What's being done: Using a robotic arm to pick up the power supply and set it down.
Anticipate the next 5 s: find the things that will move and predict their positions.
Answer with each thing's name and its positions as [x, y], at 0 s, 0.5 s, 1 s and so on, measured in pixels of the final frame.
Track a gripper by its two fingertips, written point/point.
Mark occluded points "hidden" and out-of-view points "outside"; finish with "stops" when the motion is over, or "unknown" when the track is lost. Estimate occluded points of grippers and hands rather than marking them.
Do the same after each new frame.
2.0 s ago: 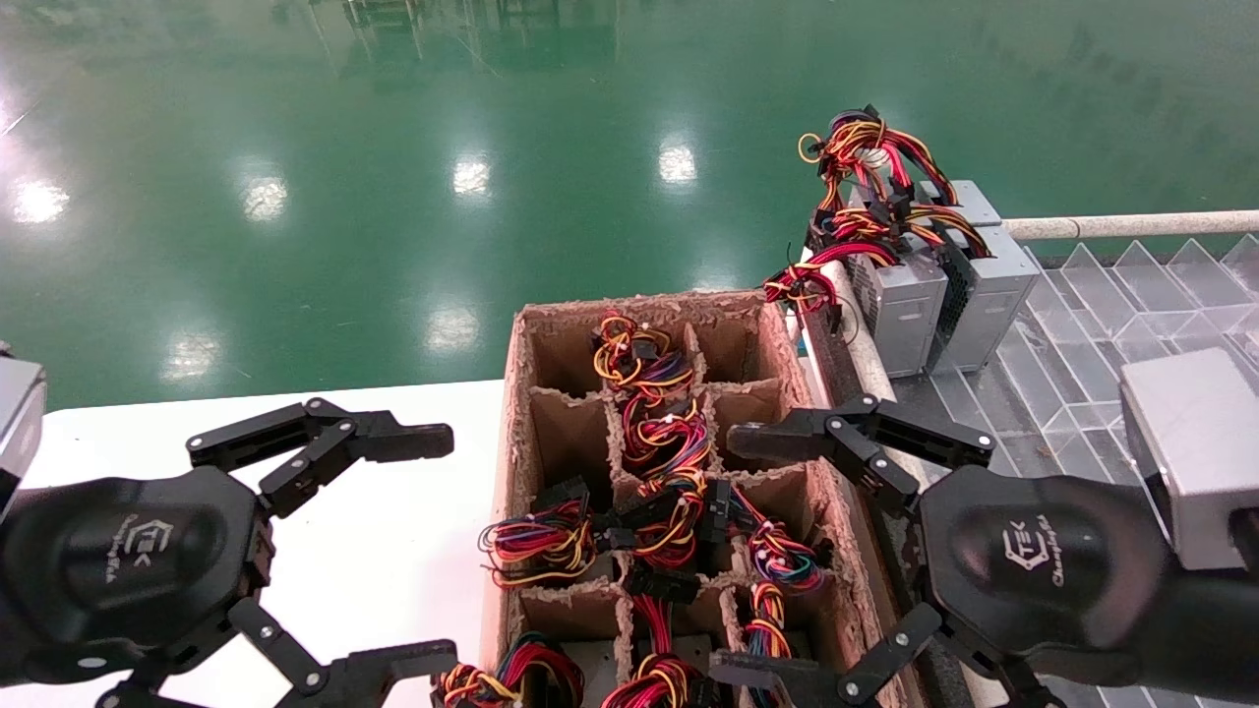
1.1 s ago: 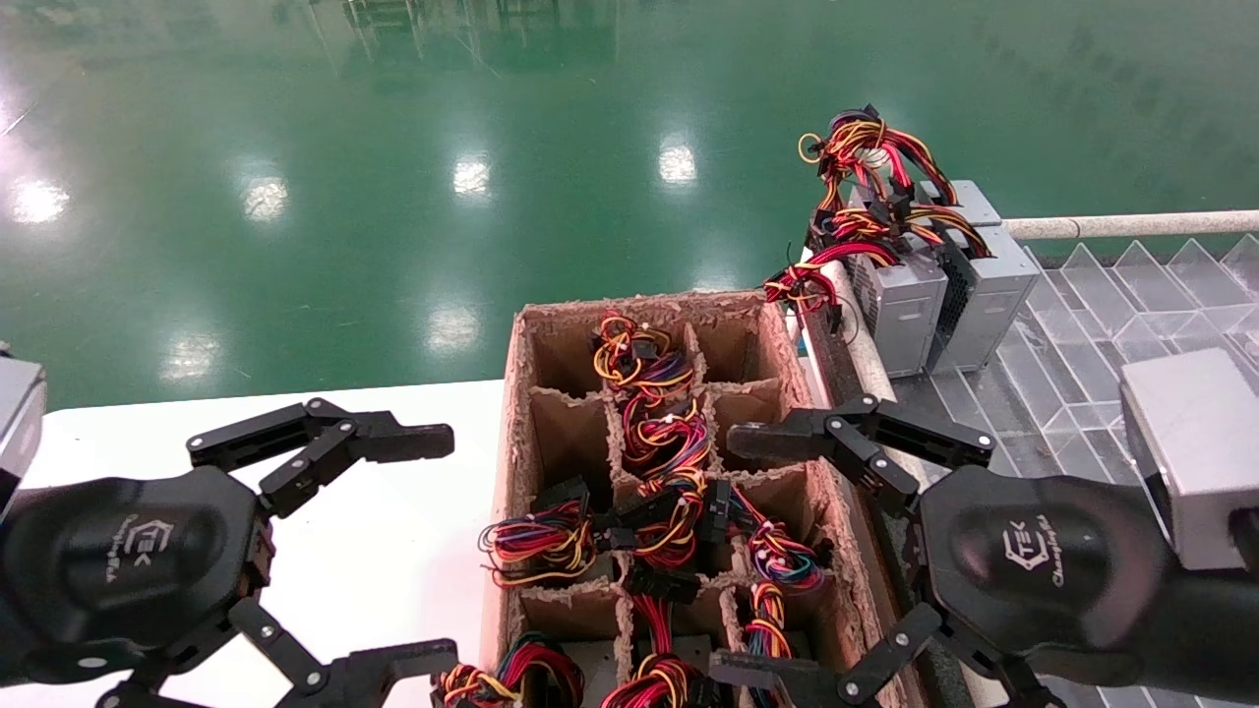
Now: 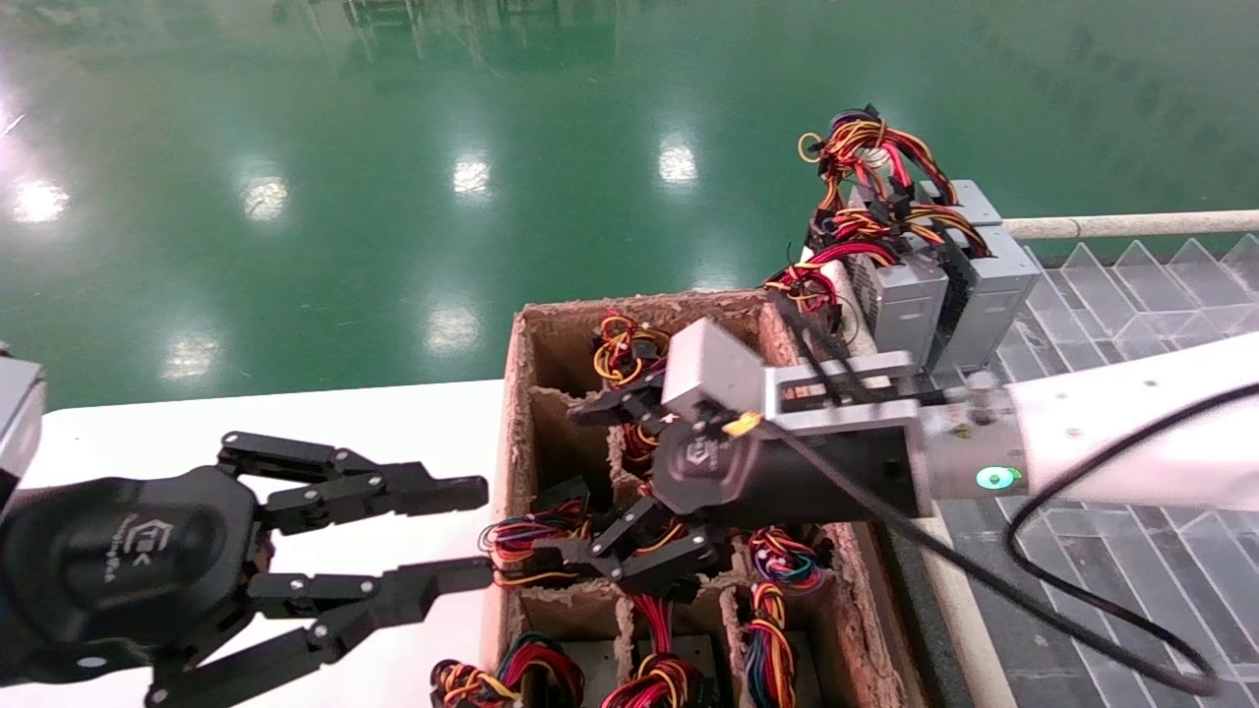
grey power supply with coloured cables: [563, 553] [563, 553] [563, 553] [564, 549] [574, 535] [576, 458] [647, 189] [903, 106] [1012, 61] [1130, 122] [1114, 212]
robot's left gripper: [482, 591]/[482, 496] [490, 554]/[489, 527] stops
robot's right gripper: [558, 561]/[581, 456] [511, 594]/[529, 495] [507, 596]/[519, 528] [517, 569]/[521, 544] [528, 507]/[529, 499] [526, 312]/[526, 304] [638, 52]/[638, 43] outside outside outside [1125, 78]/[1126, 72]

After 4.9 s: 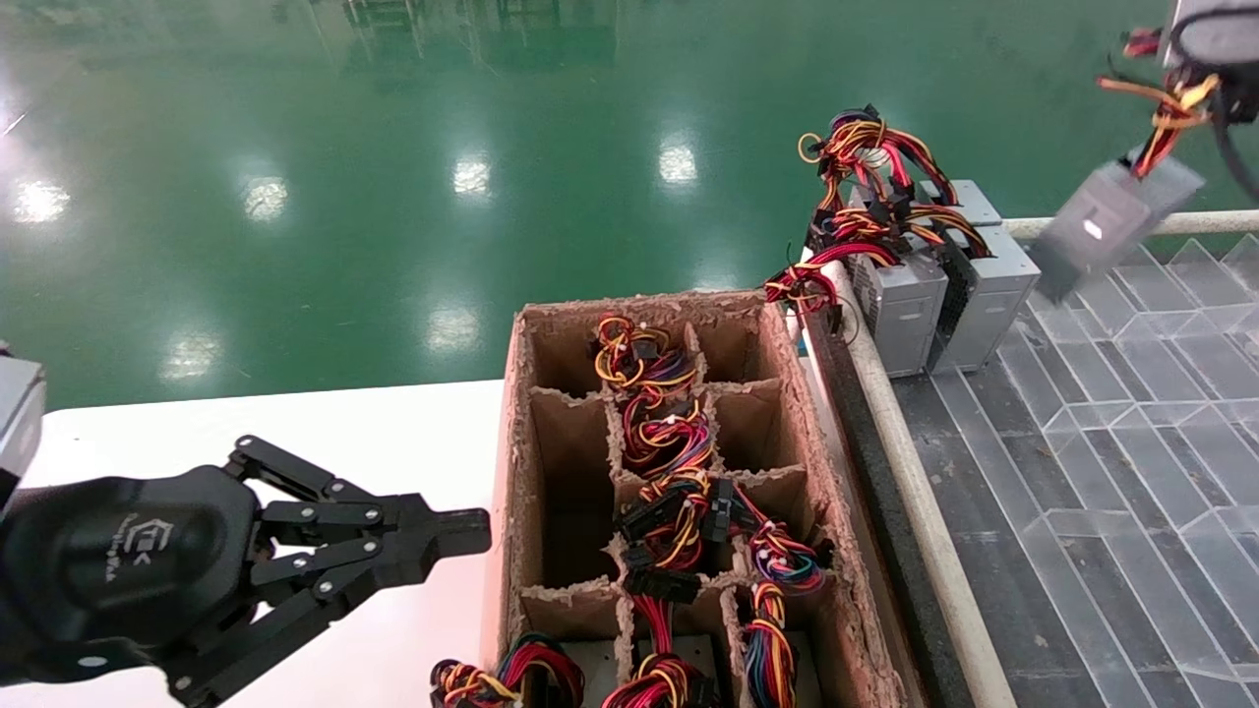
grey power supply with coloured cables: [1117, 210] [1103, 219] [1088, 227] [1076, 233] [1075, 229] [1077, 223] [1071, 224] [1062, 231] [1027, 232] [1034, 237] [1025, 231]
robot's right gripper: [1141, 55]/[1142, 48] [1065, 114]/[1065, 108] [1046, 103]/[1047, 98] [1087, 86]/[1089, 81] [1059, 101]/[1060, 96] [1088, 73]/[1090, 68] [1105, 92]/[1106, 87] [1092, 87]/[1093, 82] [1013, 113]/[1014, 109] [989, 136]/[990, 131] [964, 133]/[968, 115]

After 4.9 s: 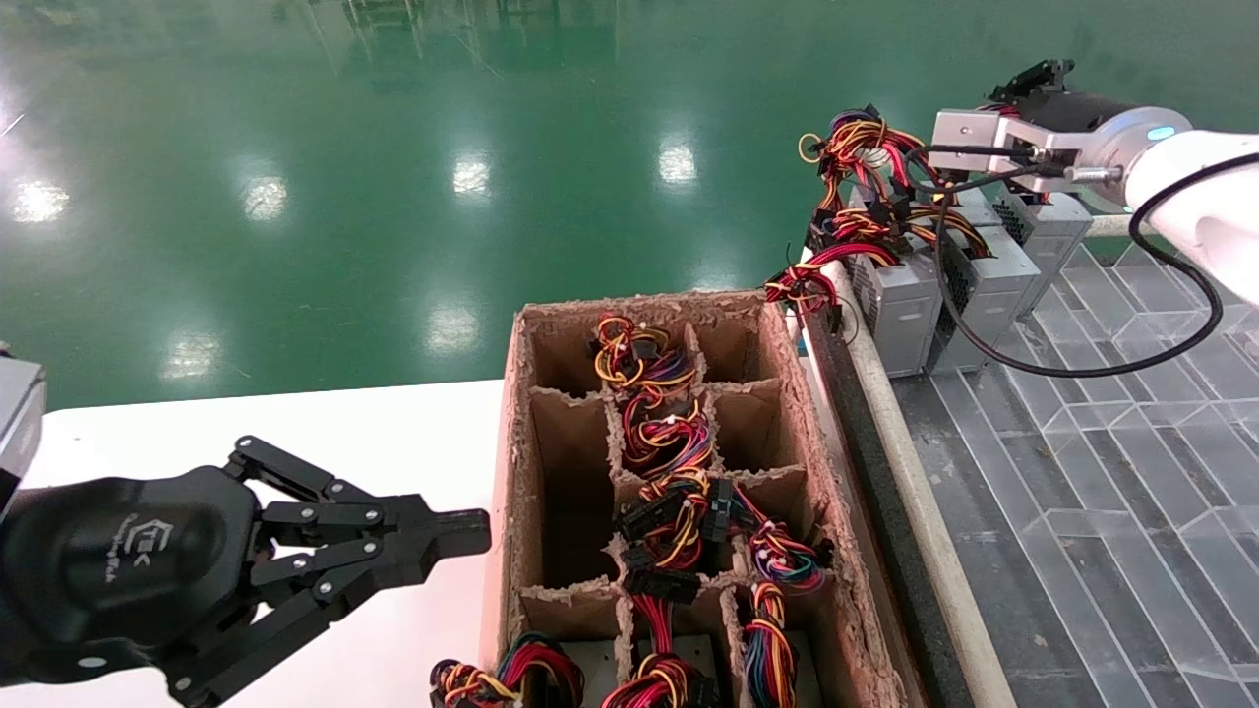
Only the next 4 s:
robot's left gripper: [490, 546]/[490, 535] [490, 546]/[490, 535] [490, 546]/[490, 535] [490, 546]/[490, 535] [490, 546]/[490, 535] [488, 564]/[488, 518] [476, 609]/[476, 482] [454, 648]/[458, 456] [448, 658]/[453, 451]
robot's right gripper: [972, 133]/[975, 120] [928, 128]/[942, 84] [920, 123]/[948, 47] [885, 126]/[932, 39] [834, 163]/[891, 81] [780, 248]/[834, 162] [732, 465]/[761, 341] outside/[729, 543] outside/[732, 518]

